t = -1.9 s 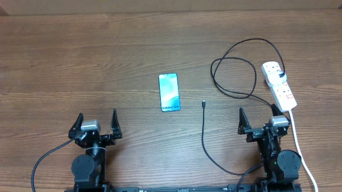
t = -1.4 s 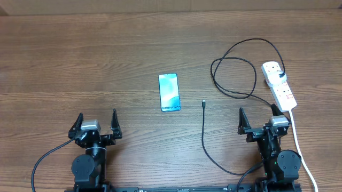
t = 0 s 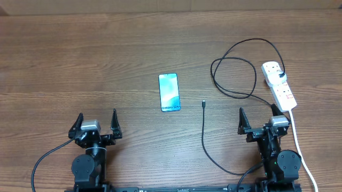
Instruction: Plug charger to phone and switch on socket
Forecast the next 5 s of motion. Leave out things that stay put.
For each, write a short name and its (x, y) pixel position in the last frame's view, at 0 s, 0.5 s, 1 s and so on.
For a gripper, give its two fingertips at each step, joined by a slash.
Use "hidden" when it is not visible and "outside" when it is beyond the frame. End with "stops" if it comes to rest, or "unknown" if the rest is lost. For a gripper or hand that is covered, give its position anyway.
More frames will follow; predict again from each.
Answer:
robot's left gripper: (83, 114)/(112, 111) (83, 114)/(112, 111) (83, 114)/(112, 111) (83, 114)/(112, 111) (92, 113)/(119, 112) (87, 104)/(114, 107) (70, 94)/(103, 97) (92, 55)/(122, 56) (130, 67)/(161, 68) (144, 72)/(174, 73) (153, 81)/(180, 78)

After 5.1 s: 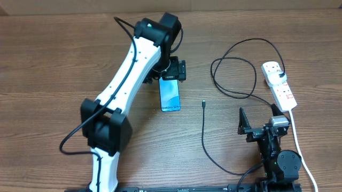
robot's left gripper: (154, 83)/(180, 80) (151, 89)/(177, 86) (145, 82)/(174, 78) (152, 89)/(177, 85) (156, 92)/(181, 88) (158, 93)/(182, 90) (157, 95)/(180, 93) stops

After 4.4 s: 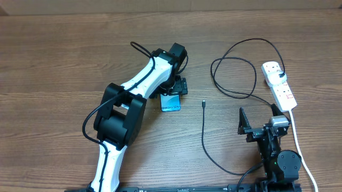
Galaxy phone with blue screen: (169, 92) (169, 92) (169, 92) (169, 92) (169, 91) (168, 90) (167, 84) (167, 88) stops
robot's left gripper: (157, 97)/(180, 94) (158, 97)/(179, 94) (160, 96)/(178, 94) (160, 96)/(177, 94) (160, 95)/(177, 93) (159, 94)/(176, 92) (158, 89)/(175, 86) (157, 91)/(175, 88) (154, 88)/(177, 85) stops

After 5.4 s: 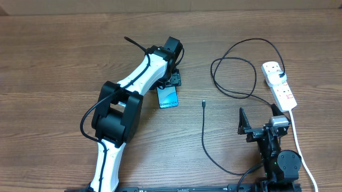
Galaxy phone with blue screen: (167, 90) (166, 90) (165, 90) (165, 90) (164, 90) (164, 89) (172, 83) (179, 65) (175, 55) stops
robot's left gripper: (156, 87)/(173, 84) (153, 89)/(175, 85) (156, 90)/(173, 87) (153, 92)/(175, 89) (156, 93)/(172, 90) (154, 88)/(171, 84) (167, 87)/(182, 80) (176, 69)/(181, 53) (174, 62)/(175, 43) stops
robot's right gripper: (242, 109)/(272, 105) (242, 109)/(272, 105) (242, 109)/(272, 105) (242, 109)/(272, 105) (242, 109)/(272, 105) (242, 109)/(272, 105) (242, 109)/(272, 105) (242, 109)/(272, 105) (242, 109)/(272, 105) (242, 109)/(272, 105) (221, 121)/(244, 107)

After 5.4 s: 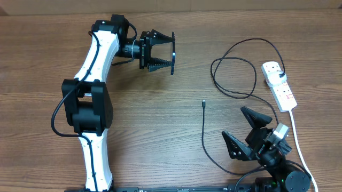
robot's right gripper: (222, 125)/(242, 104) (240, 114)/(270, 98) (227, 97)/(254, 89) (210, 94)/(236, 93) (188, 75)/(219, 72) (247, 58)/(281, 70) (263, 58)/(294, 74) (262, 58)/(293, 74) (262, 58)/(293, 74) (262, 58)/(293, 74) (240, 55)/(269, 71)

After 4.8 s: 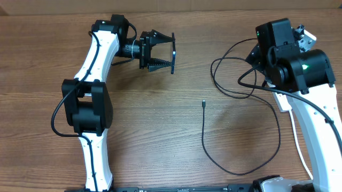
robot's right gripper: (259, 59)/(290, 75) (186, 63)/(214, 62) (163, 71)/(190, 65) (166, 62)/(184, 60) (170, 60)/(182, 59) (170, 61)/(182, 59) (171, 60)/(181, 59) (171, 61)/(181, 60) (172, 60)/(178, 60) (174, 60)/(177, 60) (176, 59)/(177, 59)

